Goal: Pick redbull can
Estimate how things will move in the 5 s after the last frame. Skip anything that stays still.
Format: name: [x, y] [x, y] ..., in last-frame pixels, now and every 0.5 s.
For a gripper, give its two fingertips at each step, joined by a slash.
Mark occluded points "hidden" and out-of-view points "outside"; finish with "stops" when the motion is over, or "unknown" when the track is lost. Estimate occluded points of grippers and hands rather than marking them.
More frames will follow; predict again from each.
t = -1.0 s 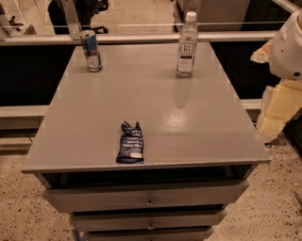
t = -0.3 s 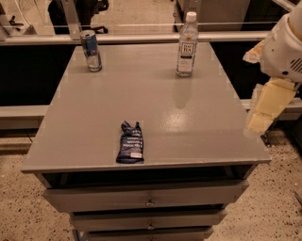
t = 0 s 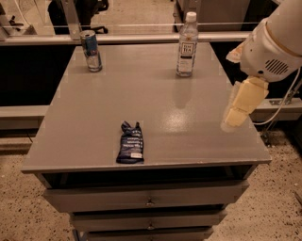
robot gripper: [227, 129]/[226, 116] [184, 111]/[186, 99] [169, 104]/[173, 93] [152, 101]/[155, 91] [120, 94]/[124, 85] [99, 83]/[105, 74] [84, 75]/[92, 66] [75, 73]/[83, 64] [71, 72]/[79, 63] [77, 67]/[84, 58] [86, 62]/[91, 55]

